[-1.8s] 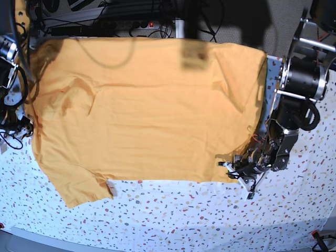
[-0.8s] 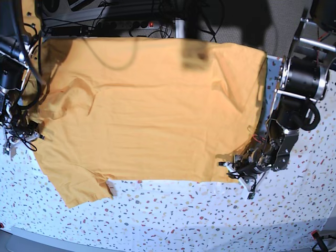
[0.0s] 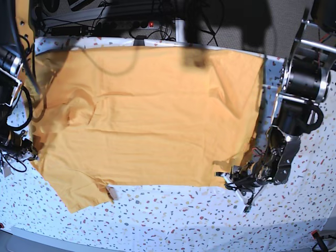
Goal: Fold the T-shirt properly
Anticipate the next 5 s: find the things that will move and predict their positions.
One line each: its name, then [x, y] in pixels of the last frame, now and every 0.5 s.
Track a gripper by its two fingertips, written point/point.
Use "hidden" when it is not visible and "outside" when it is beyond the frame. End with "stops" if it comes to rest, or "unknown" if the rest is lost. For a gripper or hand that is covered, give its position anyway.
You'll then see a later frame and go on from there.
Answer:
orange T-shirt: [141, 118] [140, 117] [140, 114] [140, 107] [140, 100] [140, 99] [140, 99] [142, 98] [145, 96] [148, 91] [150, 88]
robot's left gripper: [227, 184]/[227, 184] [230, 180]/[230, 180] [244, 164]/[244, 164] [255, 150]/[255, 150] [255, 143]/[255, 143] [258, 146]/[249, 142] stops
robot's right gripper: [38, 166]/[38, 166] [30, 157]/[30, 157] [26, 140]/[26, 140] [13, 125]/[13, 125] [23, 122]/[8, 124] [32, 161]/[20, 160] [51, 148]/[43, 146] [53, 168]/[53, 168] [74, 147]/[74, 147] [45, 82]/[44, 82] [16, 86]/[16, 86]

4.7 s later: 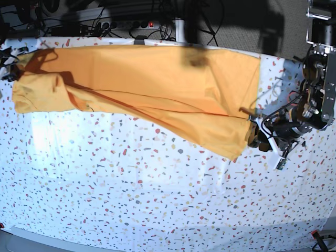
robot's left gripper: [258, 146]/[249, 142] [258, 149]/[249, 145] [264, 167]/[252, 161] [228, 167]/[220, 156] [222, 148]/[215, 137] [227, 154]/[227, 154] [224, 151]/[218, 145] [238, 159]/[231, 155] [228, 150]/[221, 147] [242, 152]/[234, 150] [224, 145]/[217, 143]
robot's right gripper: [21, 83]/[20, 83] [18, 83]/[18, 84] [21, 112]/[6, 117] [22, 121]/[7, 127] stops

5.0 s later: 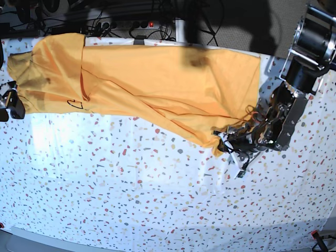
orange T-shirt: [146, 86] [145, 86] [144, 85] [142, 83] [139, 80] [139, 80] [138, 79] [138, 79] [138, 79] [139, 89] [138, 117]
robot's left gripper: [224, 145]/[217, 143] [222, 148]/[221, 147] [216, 162]/[215, 162] [231, 132]/[231, 131] [247, 112]/[247, 112] [259, 110]/[258, 109] [259, 98]/[258, 97] [291, 122]/[275, 112] [250, 114]/[233, 105] [245, 100]/[231, 92] [242, 123]/[229, 116]
robot's right gripper: [24, 121]/[9, 127] [24, 121]/[9, 126] [24, 121]/[9, 126] [24, 121]/[9, 127] [23, 121]/[9, 126] [23, 121]/[9, 126] [24, 120]/[9, 126] [22, 119]/[8, 124] [36, 106]/[21, 110] [67, 92]/[54, 95] [64, 125]/[51, 126]

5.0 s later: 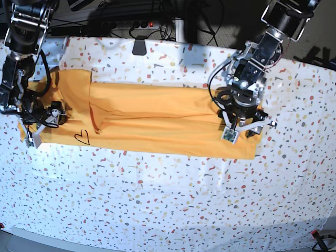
robot's right gripper: [64, 125]/[51, 126] [71, 137]/[60, 144] [109, 62]/[94, 80] [103, 71]/[88, 89] [96, 73]/[89, 82] [83, 84]/[82, 84] [85, 74]/[84, 74] [76, 41]/[76, 41] [58, 37]/[58, 37] [54, 54]/[54, 54] [49, 93]/[48, 93]

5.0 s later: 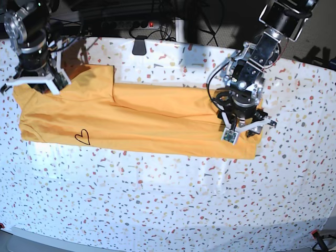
orange T-shirt: [135, 116] [138, 118] [139, 119] [139, 119] [139, 119] [138, 118] [136, 118] [134, 118] [139, 118] [142, 118] [143, 118]
robot's left gripper: [241, 122]/[228, 115] [237, 121]/[223, 114] [235, 121]/[222, 114] [235, 121]/[222, 114] [235, 121]/[222, 114] [236, 123]/[222, 116] [235, 155]/[220, 147] [240, 125]/[225, 118] [259, 132]/[246, 123] [272, 164]/[257, 159] [274, 161]/[262, 159]
robot's right gripper: [49, 93]/[48, 93] [31, 122]/[31, 122] [39, 134]/[39, 135] [32, 142]/[32, 142] [42, 145]/[32, 152] [47, 149]/[33, 156] [49, 154]/[35, 160] [54, 154]/[39, 160] [63, 153]/[48, 159] [71, 169]/[55, 175] [115, 116]/[98, 125]

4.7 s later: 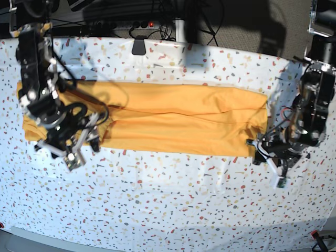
orange T-shirt: [143, 118] [143, 118] [143, 118] [143, 118] [143, 118] [143, 118] [143, 118] [140, 120] [121, 118] [111, 118] [109, 118]
robot's left gripper: [270, 163]/[255, 159] [272, 147]/[260, 145] [283, 140]/[269, 139] [272, 130]/[262, 133] [251, 122]/[242, 124] [249, 123]/[244, 124] [245, 123]/[244, 124] [239, 140]/[238, 139] [185, 131]/[183, 131] [149, 131]/[147, 131] [136, 130]/[135, 129]
robot's right gripper: [96, 158]/[79, 167] [120, 93]/[103, 103] [93, 52]/[78, 60] [91, 51]/[76, 59] [90, 57]/[75, 65] [90, 57]/[75, 65] [90, 59]/[75, 67] [90, 61]/[74, 69] [90, 61]/[75, 69] [89, 69]/[73, 78] [89, 70]/[73, 78]

